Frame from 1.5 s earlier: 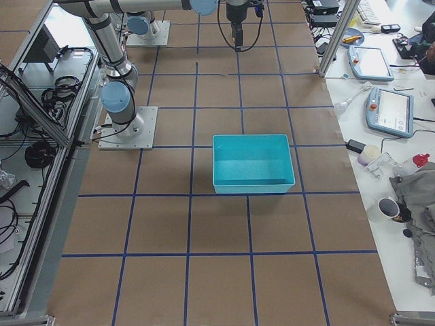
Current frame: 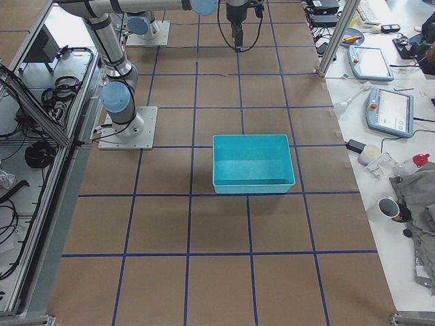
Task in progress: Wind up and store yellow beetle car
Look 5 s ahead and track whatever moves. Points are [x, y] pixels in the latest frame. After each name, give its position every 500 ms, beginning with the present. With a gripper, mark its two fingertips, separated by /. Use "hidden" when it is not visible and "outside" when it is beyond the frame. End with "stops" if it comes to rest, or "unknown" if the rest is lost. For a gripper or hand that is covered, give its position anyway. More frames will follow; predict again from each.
robot's left gripper: outside outside outside outside/[230, 6] [235, 14]/[225, 19] [242, 21]/[230, 24] [249, 26]/[235, 26] [243, 32]/[230, 31] [242, 35]/[230, 34] [241, 35]/[231, 34] [238, 35]/[231, 35]

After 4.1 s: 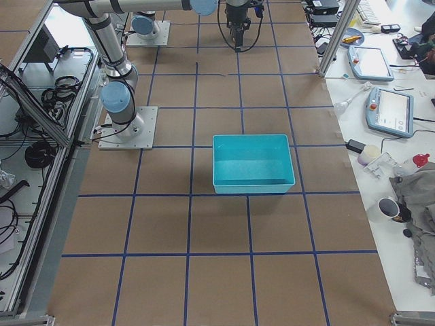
robot's left gripper: [242, 35]/[230, 34] [240, 36]/[232, 35] [238, 35]/[231, 34] [238, 33]/[231, 33] [238, 31]/[231, 30] [238, 28]/[231, 27] [238, 26]/[231, 25] [237, 26]/[231, 25] [237, 25]/[231, 25] stops

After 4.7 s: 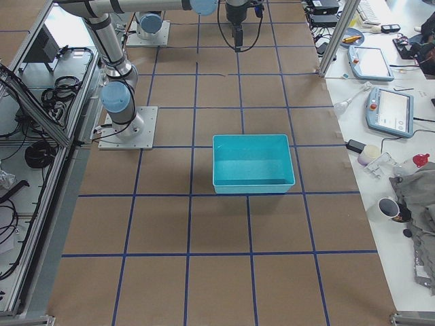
robot's left gripper: [236, 23]/[230, 23] [236, 22]/[230, 21] [235, 20]/[229, 19] [234, 18]/[228, 18] [238, 16]/[225, 16] [238, 16]/[226, 15] [238, 16]/[226, 15] [238, 16]/[226, 15] [239, 13]/[227, 13] [239, 8]/[226, 9] [236, 2]/[222, 3]
robot's right gripper: [235, 38]/[238, 52] [235, 39]/[237, 52] [235, 39]/[237, 52] [235, 39]/[237, 52] [235, 39]/[237, 52] [235, 39]/[237, 52] [235, 39]/[237, 52] [235, 39]/[237, 52] [236, 40]/[239, 54] [248, 53]/[257, 66] [258, 83]/[270, 95]

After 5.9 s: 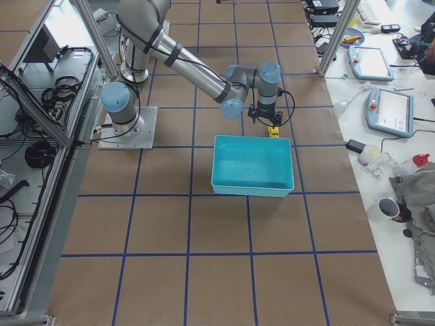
yellow toy beetle car: [273, 132] [273, 132] [273, 132] [273, 132] [274, 130] [276, 124] [276, 117] [263, 138] [253, 152] [242, 165] [239, 169]
robot's left gripper: outside/[219, 5] outside outside stops
robot's right gripper: [255, 123]/[273, 128] [266, 128]/[285, 129] [267, 129]/[285, 131] [266, 131]/[282, 133] [270, 132]/[279, 133] [272, 123]/[282, 124] [273, 109]/[283, 110] [257, 136]/[268, 138] [237, 162]/[247, 164] [234, 167]/[244, 167] [233, 164]/[248, 166]

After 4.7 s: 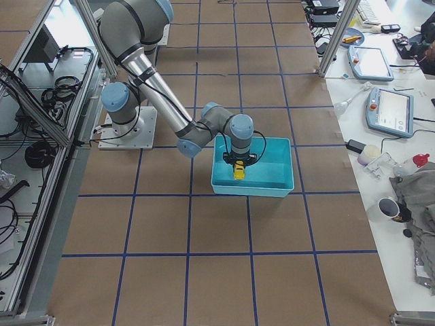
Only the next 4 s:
robot's right gripper: [234, 167]/[244, 167] [232, 157]/[251, 160] [235, 113]/[257, 120] [235, 73]/[253, 86] [236, 43]/[242, 57] [232, 29]/[232, 42] stops

